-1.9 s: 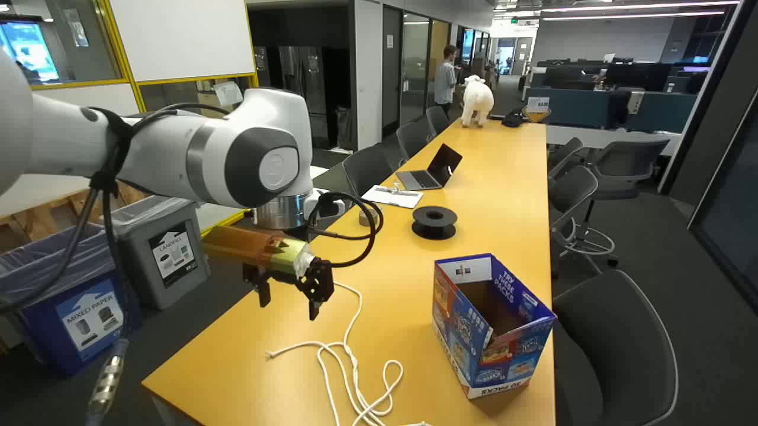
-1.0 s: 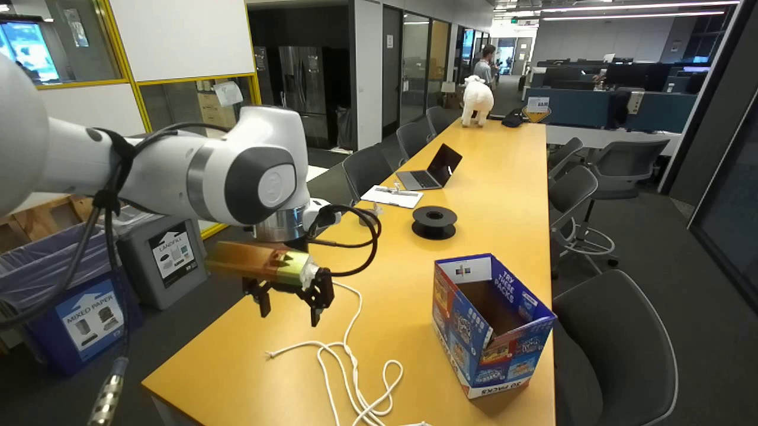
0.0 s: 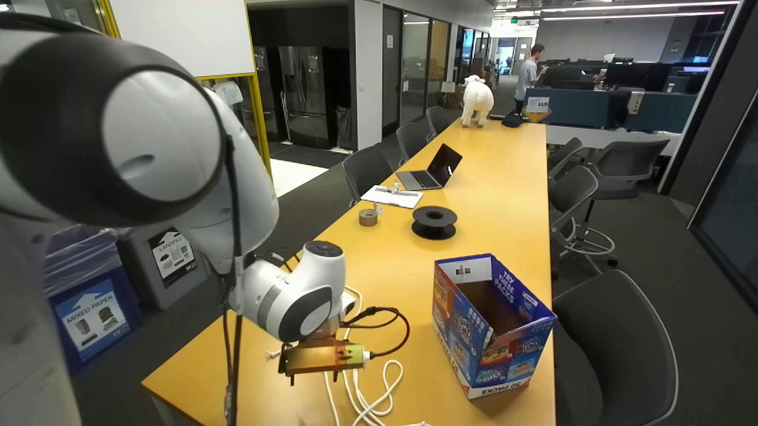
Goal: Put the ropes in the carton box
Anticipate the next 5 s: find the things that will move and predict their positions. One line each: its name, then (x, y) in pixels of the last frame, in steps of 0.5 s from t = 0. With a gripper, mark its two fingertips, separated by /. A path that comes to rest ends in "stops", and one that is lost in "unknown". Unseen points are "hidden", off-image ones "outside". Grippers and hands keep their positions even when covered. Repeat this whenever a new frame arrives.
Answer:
gripper: (333, 377)/(294, 381) (346, 381)/(311, 384) (355, 372)/(321, 377) (360, 364)/(327, 371) (372, 367)/(338, 375) (371, 373)/(337, 380) (373, 371)/(340, 380) (372, 375)/(339, 384) (372, 376)/(339, 386) (371, 376)/(342, 386) (366, 376)/(355, 380)

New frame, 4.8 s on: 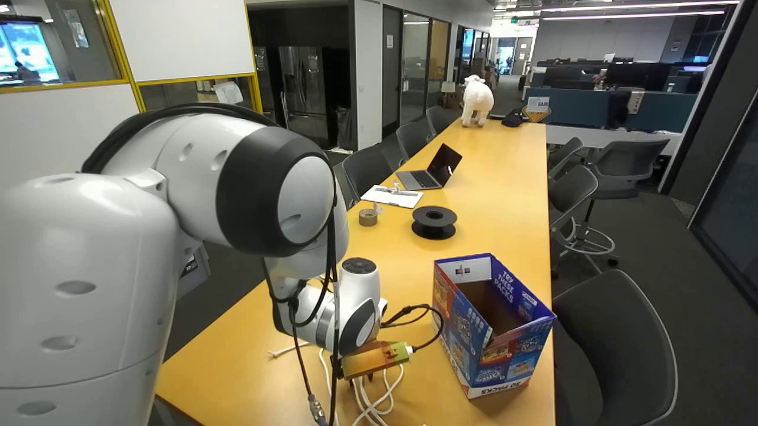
white rope: (355, 376) (359, 375) (363, 374) (374, 347) (390, 300) (413, 257) (448, 235) (475, 221) (492, 228) (507, 224) (509, 198)
gripper: (369, 376)/(350, 382) (362, 377)/(360, 378) (372, 356)/(369, 357) (378, 301)/(376, 301) (403, 238)/(400, 238) (429, 193)/(427, 192) (470, 170)/(468, 169) (497, 150)/(496, 149) (513, 148)/(513, 146) (541, 157)/(541, 155) (534, 113)/(534, 111)

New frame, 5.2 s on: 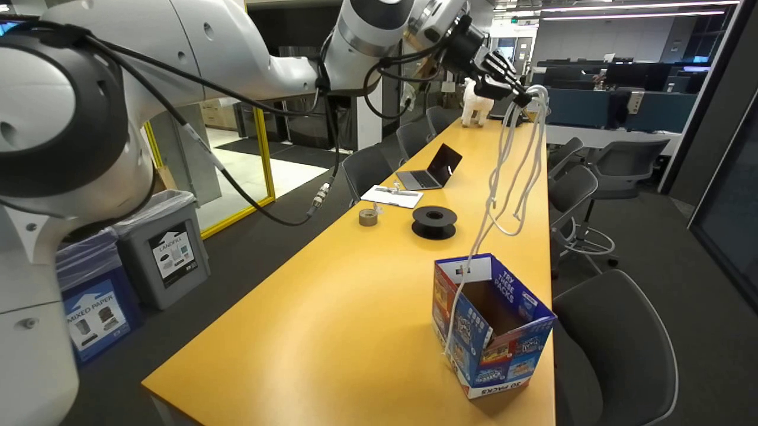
white rope: (507, 186) (500, 171) (498, 162) (503, 160) (506, 168) (501, 187) (496, 207) (491, 240) (485, 273) (482, 293) (480, 305)
gripper: (529, 99)/(530, 97) (518, 79)/(519, 77) (512, 69)/(513, 67) (520, 63)/(522, 61) (534, 61)/(536, 59) (533, 68)/(535, 66) (518, 112)/(519, 111) (508, 152)/(509, 151) (502, 192)/(503, 191) (498, 238)/(499, 237) (502, 254)/(503, 252)

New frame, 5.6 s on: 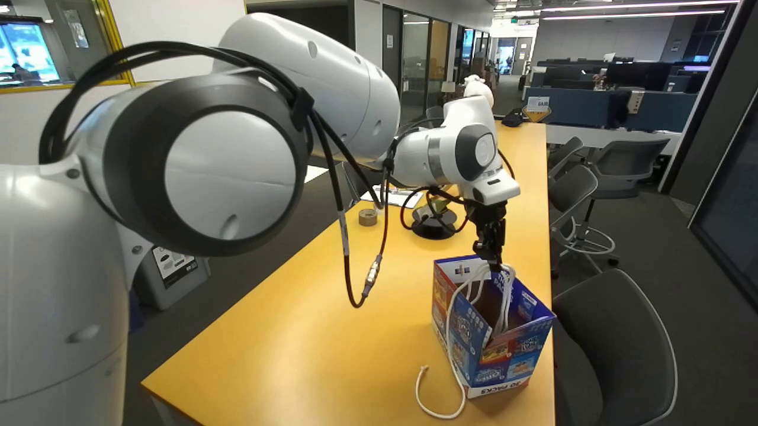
white rope: (477, 319) (476, 325) (472, 334) stops
gripper: (498, 271)/(499, 270) (489, 286)/(490, 285) (486, 291)/(489, 286) (465, 286)/(472, 267) (404, 312)/(406, 288) (397, 368)/(395, 338) (402, 406)/(403, 369) outside/(415, 390) outside/(418, 389) outside/(434, 392) outside/(437, 399)

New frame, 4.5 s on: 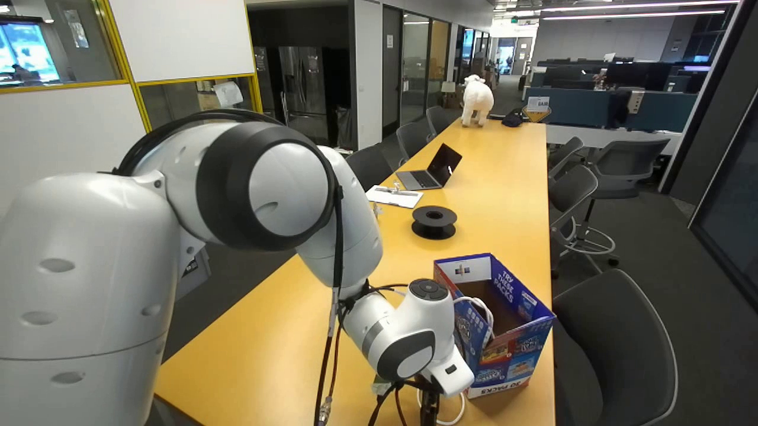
white rope: (471, 336) (471, 336) (471, 336) (471, 336) (471, 336) (471, 336) (472, 332) (473, 324) (475, 315) (476, 302) (477, 296)
gripper: outside/(435, 393) outside/(437, 399) outside/(438, 404) outside/(436, 408) (435, 425)/(436, 414) (435, 419)/(435, 418) (430, 370)/(430, 368) (410, 286)/(410, 285) (432, 228)/(432, 227) (471, 170)/(471, 169) (461, 127)/(461, 125)

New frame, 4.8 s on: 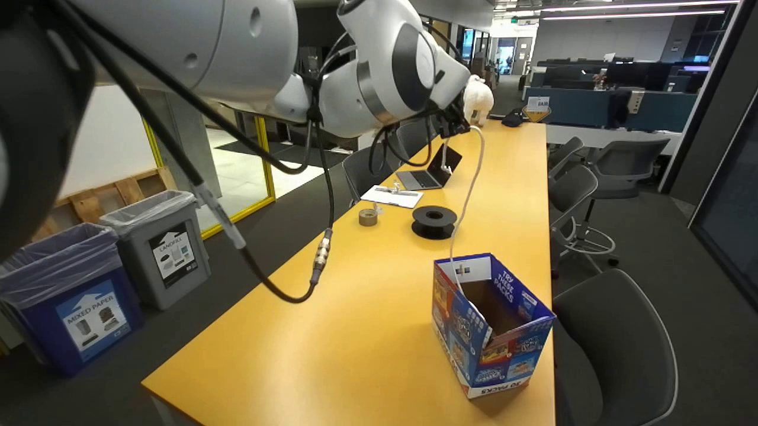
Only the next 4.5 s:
white rope: (475, 291) (481, 304) (487, 317) (492, 330) hidden hidden hidden hidden hidden hidden
gripper: (466, 130)/(466, 128) (467, 164)/(467, 162) (489, 223)/(489, 222) (502, 254)/(502, 249) (486, 277)/(482, 259) (469, 283)/(453, 259) (456, 298)/(425, 274) (392, 323)/(349, 298) (338, 326)/(284, 311) (324, 318)/(266, 316)

